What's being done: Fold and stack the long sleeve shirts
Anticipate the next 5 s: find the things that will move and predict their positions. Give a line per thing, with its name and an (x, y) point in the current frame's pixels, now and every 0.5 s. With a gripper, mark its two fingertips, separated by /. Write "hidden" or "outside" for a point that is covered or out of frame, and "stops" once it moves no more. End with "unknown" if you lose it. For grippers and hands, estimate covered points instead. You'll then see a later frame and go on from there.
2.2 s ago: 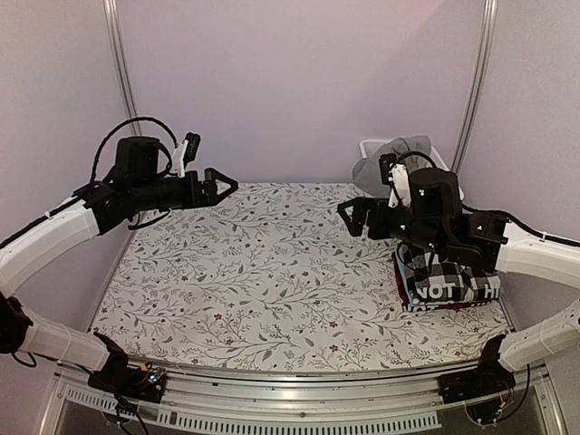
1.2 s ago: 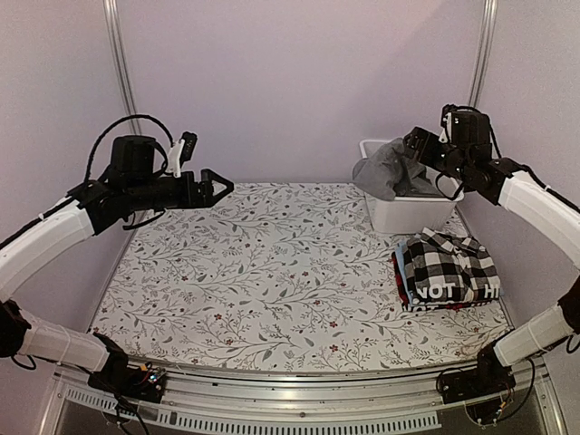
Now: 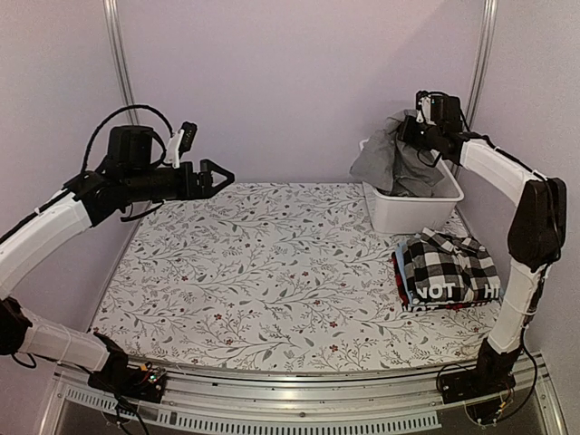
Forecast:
grey long sleeve shirt: (396, 159) (314, 185) (241, 248) (224, 271) (224, 271) (224, 271) (232, 266) (243, 260) (243, 254) (267, 243) (309, 242)
robot's left gripper: (208, 182)/(234, 178) (198, 186)/(224, 178) (193, 233)/(221, 224) (202, 267)/(230, 259) (200, 333)/(229, 329) (229, 320)/(232, 320) (237, 271)/(237, 271) (234, 257)/(254, 262) (241, 241)/(278, 245) (270, 223)/(270, 223) (301, 129)/(301, 129)
robot's right gripper: (396, 128)/(396, 128) (319, 96)/(319, 96) (283, 288)/(307, 276) (288, 291)/(313, 282) (289, 300)/(307, 291) (292, 293)/(293, 293) (286, 251)/(287, 251) (268, 190)/(268, 190) (246, 179)/(246, 179) (260, 165)/(260, 165) (341, 66)/(342, 67)

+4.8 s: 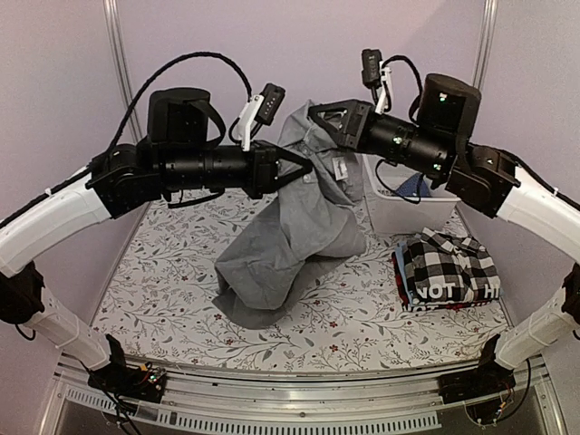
grey long sleeve shirt: (294, 232) (327, 253) (324, 275) (324, 275) (324, 275) (324, 275) (305, 260) (299, 257) stops
robot's left gripper: (311, 166)/(311, 166) (253, 168)/(260, 165) (240, 206)/(259, 196) (288, 272)/(312, 276) (302, 299)/(319, 304) (305, 297)/(305, 297) (200, 210)/(200, 210) (172, 201)/(182, 195) (231, 211)/(247, 205) (288, 263)/(305, 261) (256, 289)/(271, 286)
robot's right gripper: (309, 113)/(309, 113) (305, 134)/(306, 134) (302, 185)/(320, 190) (319, 178)/(350, 183) (324, 223)/(358, 223) (329, 236)/(362, 237) (327, 248)/(361, 247) (321, 273)/(354, 268) (327, 280)/(361, 274) (333, 289)/(367, 282) (337, 289)/(371, 283)

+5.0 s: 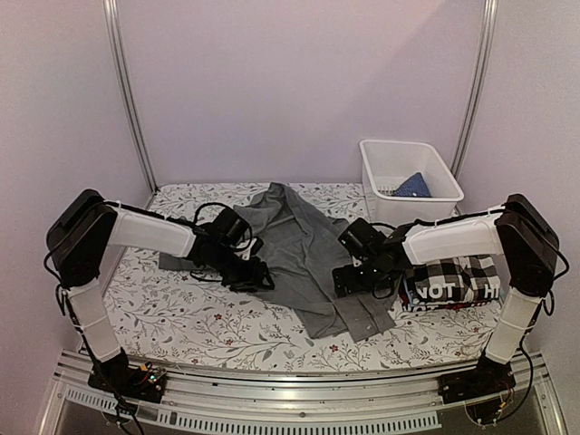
grey long sleeve shirt: (297, 259) (269, 267) (264, 269) (262, 269) (259, 268) (253, 268) (251, 268) (249, 269) (250, 271) (253, 267) (254, 266)
robot's left gripper: (256, 289)/(271, 286) (209, 270)/(224, 264) (217, 262)/(232, 258) (246, 292)/(261, 288) (227, 302)/(240, 298) (215, 301)/(227, 296) (213, 302)/(225, 297) (210, 304)/(222, 300) (210, 304)/(221, 299) (207, 304)/(218, 299) (198, 306)/(209, 300)
robot's right gripper: (337, 289)/(371, 283) (329, 295)/(363, 286) (308, 313)/(337, 304) (294, 342)/(313, 335) (295, 341)/(304, 338) (286, 343)/(312, 334) (263, 351)/(293, 340) (279, 347)/(280, 347) (280, 290)/(280, 290) (348, 154)/(349, 154) (373, 111)/(374, 111)

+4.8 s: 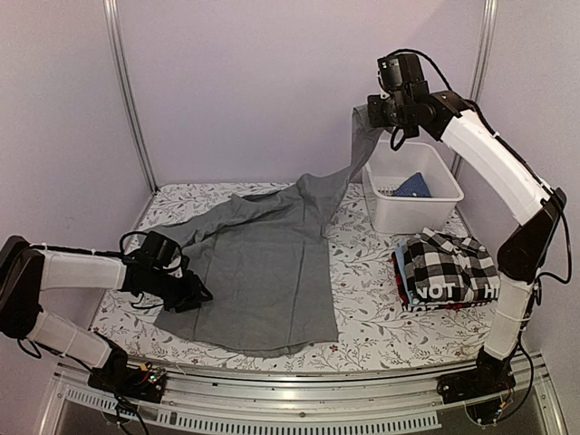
grey long sleeve shirt: (255, 264) (252, 270) (252, 273) (257, 271) (261, 273) (263, 273) (264, 273) (261, 271) (254, 268) stops
robot's left gripper: (200, 305)/(211, 298) (198, 311)/(209, 305) (195, 315)/(207, 309) (197, 277)/(209, 272) (174, 237)/(187, 229) (134, 243)/(147, 233) (140, 257)/(149, 249) (138, 216)/(138, 216) (137, 193)/(137, 193) (160, 213)/(160, 213) (169, 213)/(169, 213)
robot's right gripper: (381, 109)/(382, 109) (328, 145)/(329, 144) (340, 253)/(341, 253) (394, 223)/(396, 223) (364, 231)/(391, 229) (312, 250)/(335, 247) (299, 259)/(320, 256) (293, 261)/(315, 258) (283, 247)/(304, 246) (286, 253)/(302, 253) (291, 275)/(297, 275)

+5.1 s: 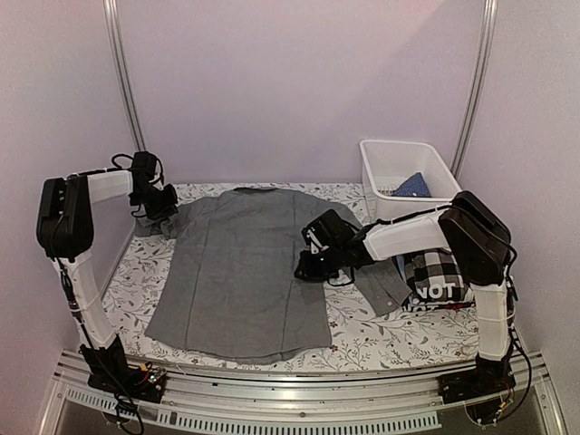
grey long sleeve shirt: (256, 269) (274, 273) (275, 274) stops
robot's left gripper: (177, 211)/(177, 211) (193, 229)/(193, 229) (215, 251)/(217, 251) (199, 227)/(215, 222) (161, 214)/(177, 203) (176, 215)/(176, 215) (220, 206)/(220, 206) (243, 248)/(258, 247) (224, 241)/(240, 238) (227, 249)/(241, 246) (229, 256)/(243, 252)
robot's right gripper: (298, 275)/(304, 275) (315, 271)/(323, 271) (313, 266)/(322, 266) (307, 260)/(322, 260) (304, 254)/(321, 254) (304, 252)/(322, 252) (307, 243)/(325, 243) (299, 202)/(328, 198) (314, 198)/(339, 197) (311, 212)/(327, 212) (301, 231)/(317, 232)

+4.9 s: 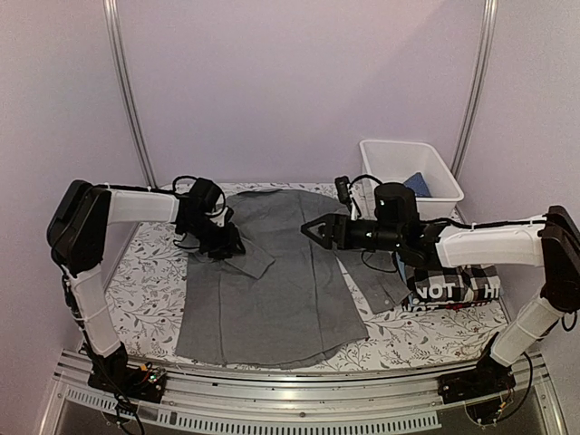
robot's left gripper: (232, 255)/(244, 252) (224, 257)/(237, 254) (247, 256)/(247, 256) (259, 243)/(259, 243) (260, 240)/(260, 240) (253, 237)/(257, 233) (208, 276)/(218, 271) (182, 326)/(191, 321) (175, 347)/(185, 343) (173, 350)/(183, 346) (181, 347)/(181, 347)
robot's right gripper: (302, 230)/(318, 231) (298, 236)/(315, 237) (288, 248)/(306, 246) (263, 255)/(281, 245) (262, 259)/(274, 251) (268, 243)/(268, 243) (285, 218)/(285, 218) (281, 212)/(281, 212) (279, 205)/(280, 205) (278, 203)/(279, 203) (278, 195)/(278, 195)

